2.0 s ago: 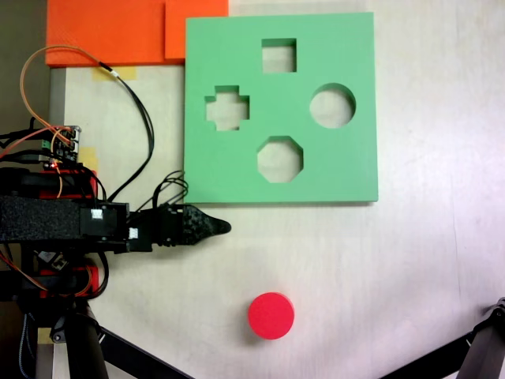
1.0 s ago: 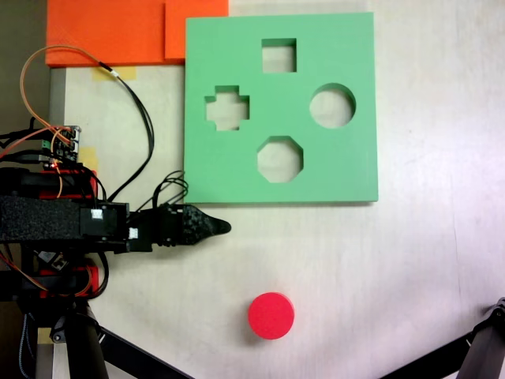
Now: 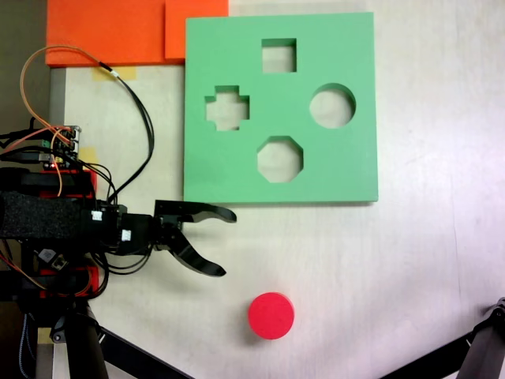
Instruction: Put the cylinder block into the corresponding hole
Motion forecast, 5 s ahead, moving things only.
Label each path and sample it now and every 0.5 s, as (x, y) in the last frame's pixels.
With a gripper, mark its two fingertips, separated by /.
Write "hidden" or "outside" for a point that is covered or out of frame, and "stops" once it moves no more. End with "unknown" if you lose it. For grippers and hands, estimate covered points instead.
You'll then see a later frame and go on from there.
red cylinder block: (271, 316) (271, 316) (271, 316) (271, 316) (271, 316) (271, 316) (271, 316) (271, 316) (272, 316) (276, 316) (284, 316)
gripper: (239, 253)/(230, 228) (229, 255)/(219, 216) (223, 236)/(211, 196) (235, 219)/(216, 184) (241, 215)/(216, 184) (243, 230)/(221, 194) (246, 273)/(233, 227) (261, 293)/(252, 243) (277, 298)/(268, 248) (290, 305)/(284, 254) (301, 311)/(296, 259)

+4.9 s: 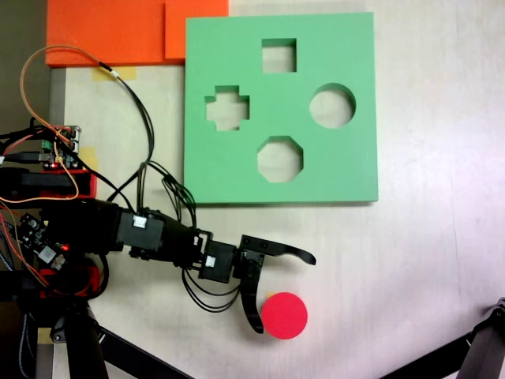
red cylinder block: (284, 316) (285, 315) (286, 315) (285, 319) (289, 325) (293, 329) (293, 326) (281, 307) (271, 285) (271, 240) (271, 193)
gripper: (300, 311)/(295, 259) (302, 309)/(296, 258) (293, 320)/(287, 267) (287, 351)/(290, 297) (301, 364)/(308, 313) (315, 356)/(319, 321) (313, 354)/(317, 319) (302, 345)/(308, 310) (287, 306)/(294, 273) (293, 254)/(294, 224) (289, 195)/(283, 170)

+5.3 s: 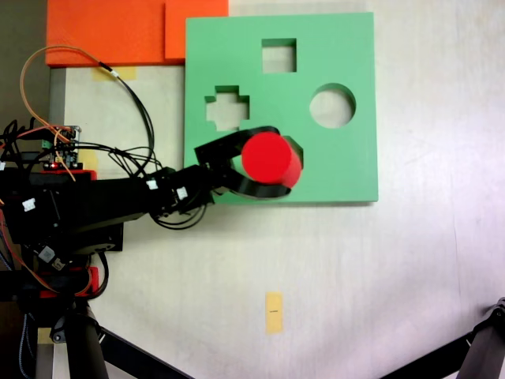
red cylinder block: (271, 160) (292, 132) (312, 104) (305, 94) (305, 96) (307, 98) (310, 99) (312, 100) (321, 112) (334, 111) (335, 101)
gripper: (295, 163)/(284, 143) (331, 135)/(314, 118) (340, 103)/(321, 90) (331, 89)/(310, 79) (334, 92)/(311, 84) (336, 89)/(312, 82) (327, 78)/(300, 75) (339, 95)/(312, 89) (349, 115)/(323, 107) (364, 109)/(339, 99) (368, 100)/(343, 92)

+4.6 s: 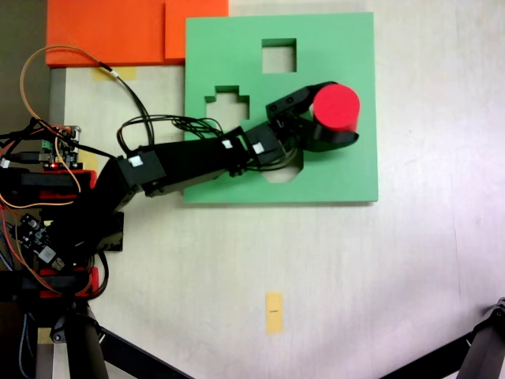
red cylinder block: (336, 110) (335, 99) (329, 95) (326, 97) (332, 101) (337, 101) (335, 96) (332, 94) (334, 94) (338, 94) (340, 94)
gripper: (366, 108)/(341, 99) (368, 96)/(343, 88) (357, 86)/(332, 81) (352, 92)/(328, 85) (360, 102)/(337, 93) (367, 99)/(344, 89) (365, 93)/(341, 85) (359, 86)/(335, 79) (363, 91)/(338, 84) (369, 95)/(344, 87) (368, 98)/(342, 91)

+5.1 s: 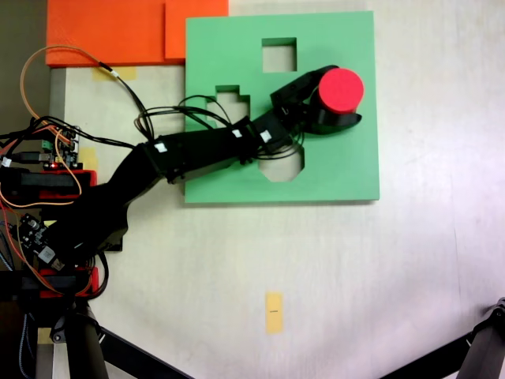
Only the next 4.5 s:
gripper: (368, 99)/(342, 91) (368, 99)/(342, 92) (364, 108)/(334, 98) (355, 111)/(325, 99) (306, 120)/(279, 107) (250, 196)/(242, 178) (250, 219)/(231, 219) (238, 216)/(213, 223) (223, 224)/(190, 228) (223, 226)/(190, 229)

